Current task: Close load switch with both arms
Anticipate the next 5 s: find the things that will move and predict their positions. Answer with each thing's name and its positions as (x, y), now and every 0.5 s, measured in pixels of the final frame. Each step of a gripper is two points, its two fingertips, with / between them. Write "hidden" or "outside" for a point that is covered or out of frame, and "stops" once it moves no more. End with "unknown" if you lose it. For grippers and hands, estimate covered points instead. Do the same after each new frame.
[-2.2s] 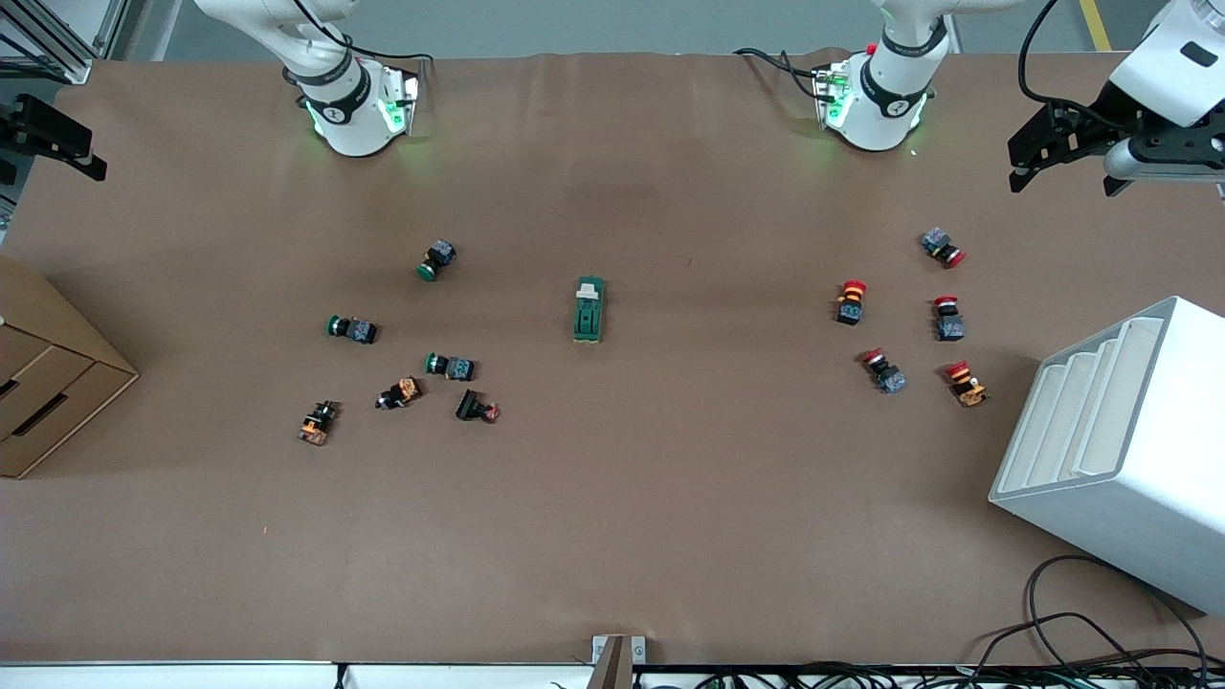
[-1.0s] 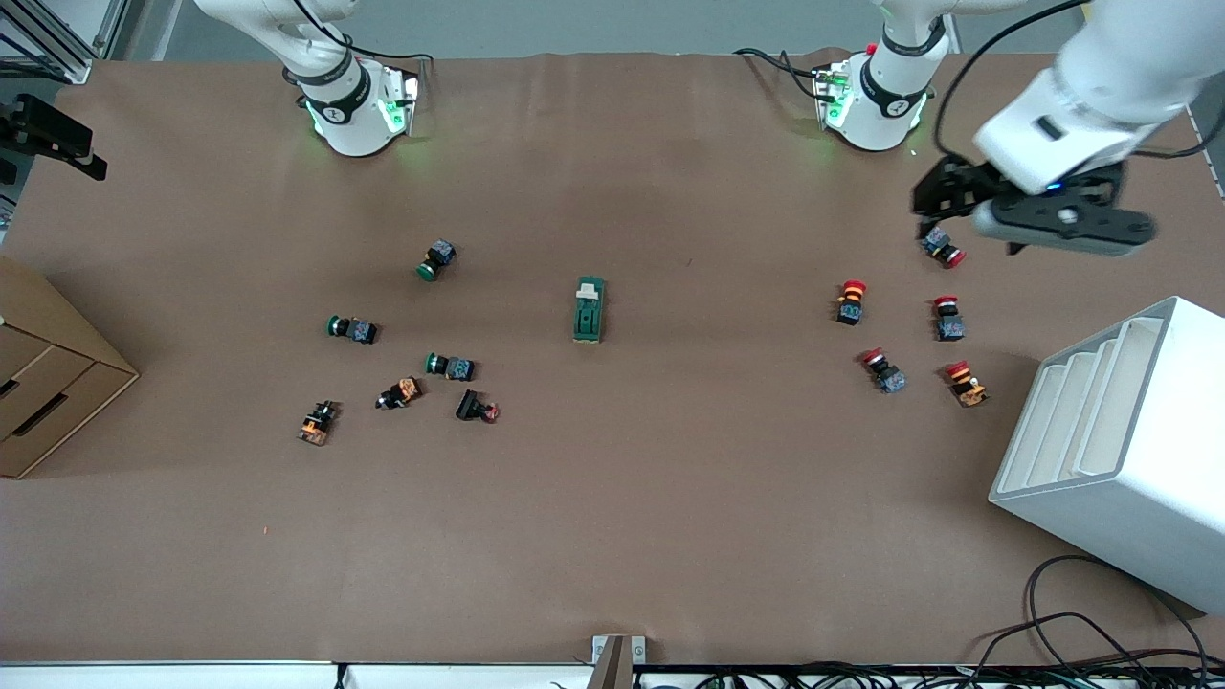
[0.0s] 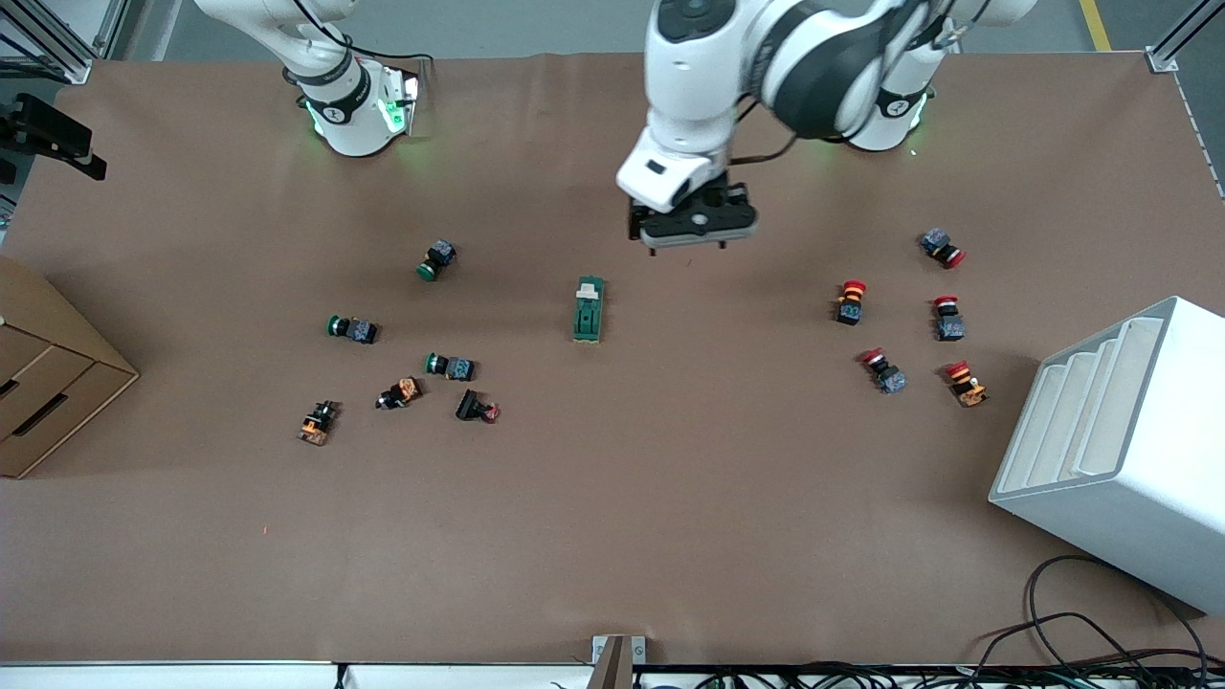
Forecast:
robot's left gripper: (654, 251)/(718, 244) (612, 226)/(667, 212) (594, 239)/(643, 228) (565, 239)/(612, 243) (578, 261)/(623, 265) (578, 270)/(623, 276) stops
robot's right gripper: (16, 176)/(101, 172) (26, 189)/(110, 185) (73, 272)/(148, 269) (55, 277)/(129, 279) (131, 269)/(193, 292) (258, 257)/(311, 298) (373, 279)/(408, 332) (488, 300)/(504, 356) (555, 299)/(561, 349) (580, 280)/(586, 326) (589, 280)/(595, 324)

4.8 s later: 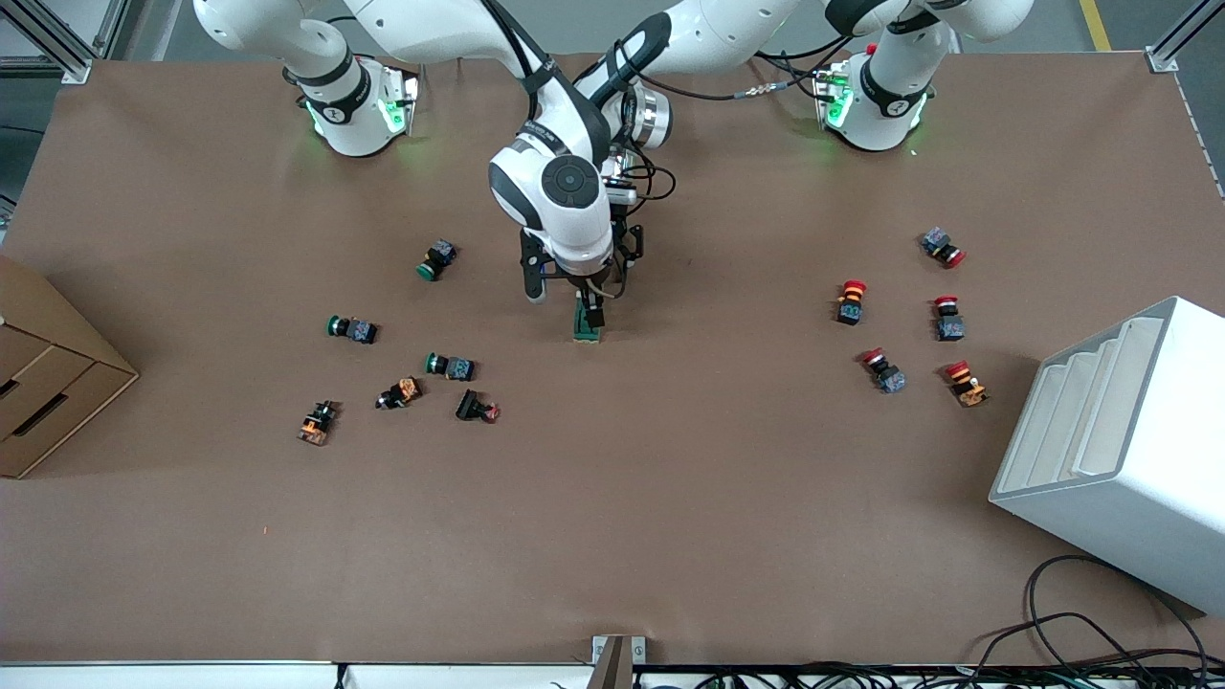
robot's left gripper: (578, 275)/(623, 280) (578, 275)/(623, 280) (580, 277)/(625, 282) (580, 277)/(625, 282) (580, 277)/(625, 282) (580, 277)/(626, 282) (580, 277)/(625, 282) (579, 279)/(626, 282) (573, 285)/(623, 283) (604, 352)/(657, 334) (762, 429)/(816, 392)
robot's right gripper: (589, 275)/(596, 320) (587, 285)/(593, 329) (584, 290)/(590, 334) (578, 315)/(581, 360) (575, 336)/(577, 381) (578, 343)/(582, 388) (538, 363)/(549, 412) (381, 368)/(424, 405) (193, 361)/(257, 369) (85, 337)/(160, 341) (73, 331)/(148, 336)

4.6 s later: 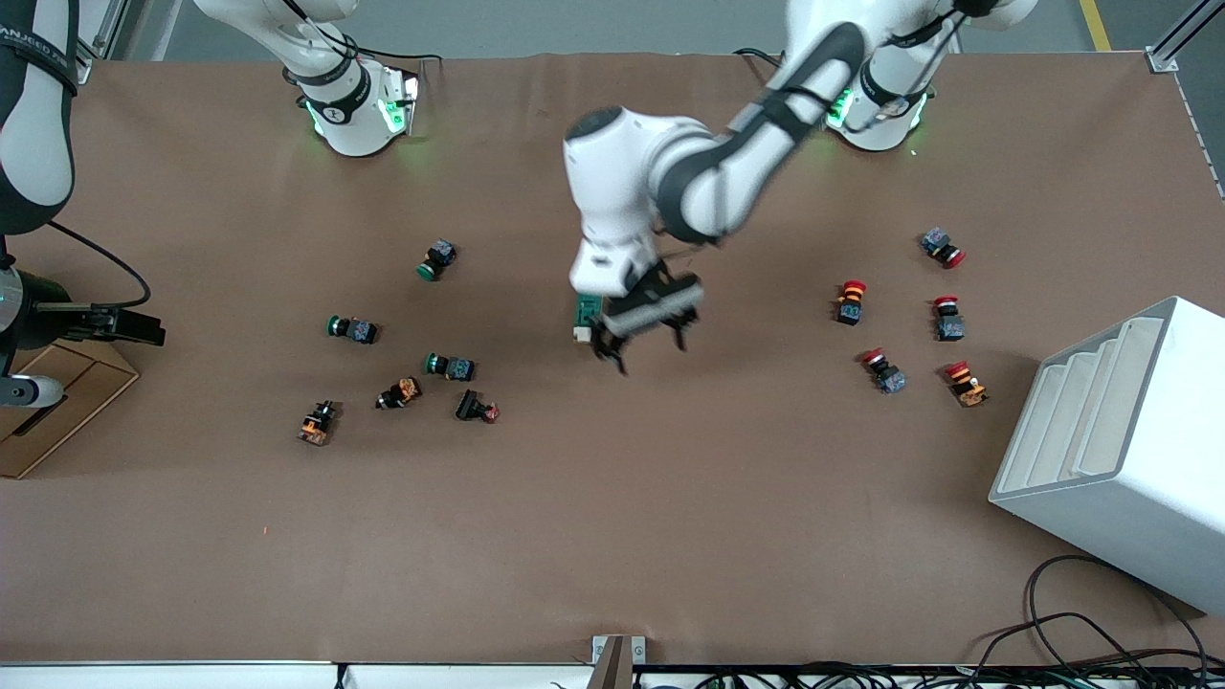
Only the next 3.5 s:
robot's left gripper: (622, 369)/(676, 347) (791, 436)/(846, 399) (970, 403)/(1040, 376) (1071, 292)/(1157, 286) (1070, 220)/(1157, 217) (1058, 190)/(1146, 189) (1031, 183)/(1116, 184) (1037, 183)/(1121, 184)
robot's right gripper: (83, 334)/(157, 338) (75, 330)/(149, 334) (85, 304)/(159, 307) (46, 247)/(126, 249) (29, 191)/(112, 194) (24, 187)/(108, 189) (39, 172)/(121, 173) (29, 173)/(112, 173)

